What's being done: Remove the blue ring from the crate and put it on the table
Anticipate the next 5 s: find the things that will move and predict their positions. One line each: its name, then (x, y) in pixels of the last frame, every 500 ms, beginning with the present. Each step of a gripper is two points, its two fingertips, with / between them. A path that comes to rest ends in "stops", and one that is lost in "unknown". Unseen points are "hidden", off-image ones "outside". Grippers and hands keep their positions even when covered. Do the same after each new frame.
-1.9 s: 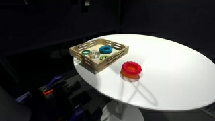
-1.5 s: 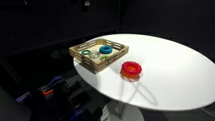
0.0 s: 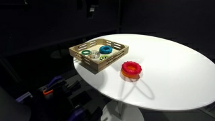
gripper: (89, 18)/(81, 12) (93, 22)/(85, 16) (94, 28)/(88, 23) (97, 36)/(91, 31) (98, 39)/(92, 34) (98, 40)/(92, 35) (99, 45)/(93, 40) (102, 52)/(97, 47) stops

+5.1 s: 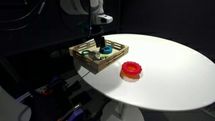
blue ring: (106, 50) (106, 50) (106, 50) (106, 50) (106, 50) (106, 50) (106, 50) (109, 47) (112, 43) (118, 41) (126, 43)
gripper: (102, 53)/(98, 48) (105, 52)/(101, 47) (109, 50)/(105, 46) (110, 50)/(105, 46) (110, 52)/(105, 48) (110, 53)/(106, 49) (110, 53)/(108, 51) (110, 52)/(109, 50) (113, 46)/(112, 45) (120, 43)/(119, 42) (130, 46)/(128, 44)

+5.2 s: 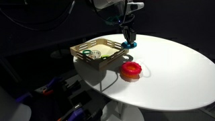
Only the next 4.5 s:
blue ring: (129, 45) (134, 51) (137, 56) (138, 60) stops
gripper: (133, 47)/(130, 46) (138, 54)/(135, 52) (142, 59)/(140, 58) (142, 63)/(139, 61) (143, 63)/(138, 58) (141, 57)/(136, 53) (135, 50)/(129, 47) (128, 42)/(122, 38) (127, 26)/(119, 23) (127, 7)/(116, 6)

